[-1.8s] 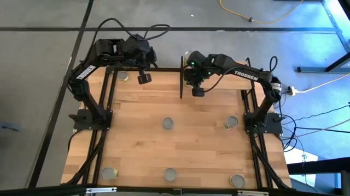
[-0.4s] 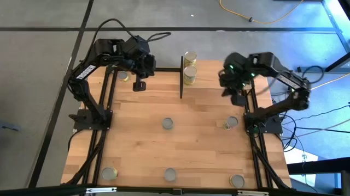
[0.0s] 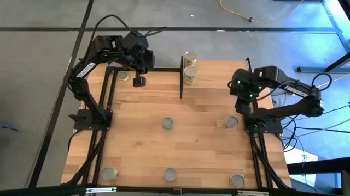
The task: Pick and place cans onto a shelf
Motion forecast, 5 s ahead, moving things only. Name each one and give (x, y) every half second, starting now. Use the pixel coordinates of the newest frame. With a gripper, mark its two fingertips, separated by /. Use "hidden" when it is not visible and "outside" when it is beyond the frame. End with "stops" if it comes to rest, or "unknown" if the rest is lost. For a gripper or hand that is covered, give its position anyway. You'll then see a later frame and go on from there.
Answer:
red-labelled can: (231, 123) (231, 123) (231, 123) (231, 123) (230, 123) (230, 123) (229, 120) (224, 109) (216, 89) (213, 79) (213, 79)
robot's right gripper: (235, 108)/(235, 107) (235, 116)/(236, 115) (236, 116)/(236, 115) (235, 116)/(236, 114) (233, 118)/(235, 116) (234, 119)/(236, 117) (234, 117)/(234, 117) (231, 107)/(232, 107) (219, 84)/(219, 83) (217, 75)/(217, 75) (216, 75)/(218, 72)

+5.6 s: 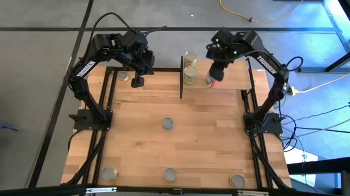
red-labelled can: (212, 79) hidden hidden hidden (210, 67) (210, 66) (207, 64) stops
robot's left gripper: (154, 74)/(154, 74) (153, 73)/(153, 73) (153, 71)/(153, 71) (153, 71)/(153, 71) (153, 71)/(153, 71) (153, 71)/(153, 71) (153, 71)/(153, 71) (152, 69)/(152, 69) (151, 96)/(152, 97) (115, 124)/(115, 126) (106, 141)/(106, 143)
robot's right gripper: (210, 72)/(210, 70) (212, 84)/(212, 84) (211, 78)/(211, 78) (210, 71)/(210, 71) (218, 68)/(218, 68) (217, 68)/(217, 68) (213, 67)/(213, 67) (217, 69)/(217, 69) (228, 67)/(228, 67) (237, 69)/(237, 69) (237, 68)/(237, 68)

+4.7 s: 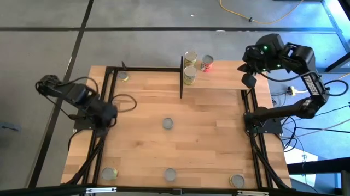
green-labelled can: (109, 174) (109, 174) (109, 174) (110, 174) (111, 173) (122, 160) (152, 133) (172, 119) (181, 118) (190, 116) (187, 122)
robot's left gripper: (108, 130)/(108, 132) (108, 149)/(108, 151) (111, 164)/(111, 167) (110, 166)/(109, 169) (110, 168)/(110, 168) (120, 157)/(120, 157) (147, 118)/(147, 118) (174, 114)/(174, 114) (184, 103)/(184, 103) (185, 113)/(185, 113) (184, 119)/(184, 119)
robot's right gripper: (238, 69)/(238, 69) (236, 66)/(236, 66) (235, 66)/(235, 66) (235, 66)/(235, 66) (235, 66)/(235, 66) (235, 66)/(235, 66) (235, 66)/(235, 66) (235, 66)/(236, 66) (232, 71)/(232, 71) stops

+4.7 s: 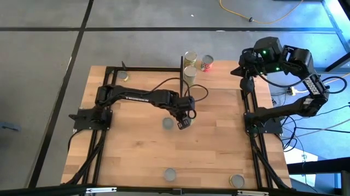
robot's left gripper: (184, 116)/(184, 116) (183, 119)/(184, 120) (183, 118)/(184, 120) (183, 116)/(183, 117) (172, 102)/(173, 104) (152, 98)/(153, 100) (145, 94)/(145, 96) (140, 93)/(141, 95) stops
robot's right gripper: (231, 73)/(231, 73) (231, 73)/(231, 73) (231, 73)/(231, 73) (230, 76)/(230, 76) (222, 90)/(222, 90) (202, 102)/(202, 99) (191, 109)/(192, 107) (186, 116)/(187, 113) (185, 118)/(185, 115) stops

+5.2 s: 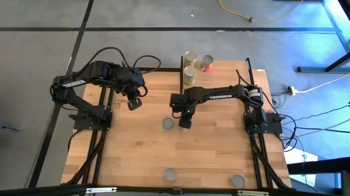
green-labelled can: (184, 124) (187, 118) (190, 112) (196, 102) (207, 84) (208, 77) (206, 78) (205, 79) (205, 79) hidden hidden
robot's right gripper: (185, 118)/(185, 118) (188, 116)/(188, 116) (192, 106)/(192, 106) (197, 97)/(197, 97) (211, 79)/(211, 79) (212, 72)/(212, 71) (208, 73)/(208, 72) (207, 73)/(208, 71) (208, 68)/(208, 67) (202, 88)/(202, 88) (204, 90)/(204, 90)

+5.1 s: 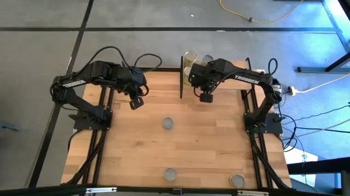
robot's left gripper: (143, 92)/(143, 94) (143, 92)/(143, 94) (143, 93)/(143, 95) (144, 107)/(144, 109) (151, 123)/(150, 126) (162, 153)/(161, 155) (164, 164)/(164, 164) (164, 163)/(164, 165) (171, 163)/(171, 166) (170, 168)/(170, 171) (168, 167)/(169, 169)
robot's right gripper: (204, 88)/(204, 88) (204, 82)/(204, 82) (204, 89)/(204, 89) (218, 98)/(218, 98) (227, 115)/(227, 115) (232, 121)/(232, 121) (233, 124)/(233, 124) stops

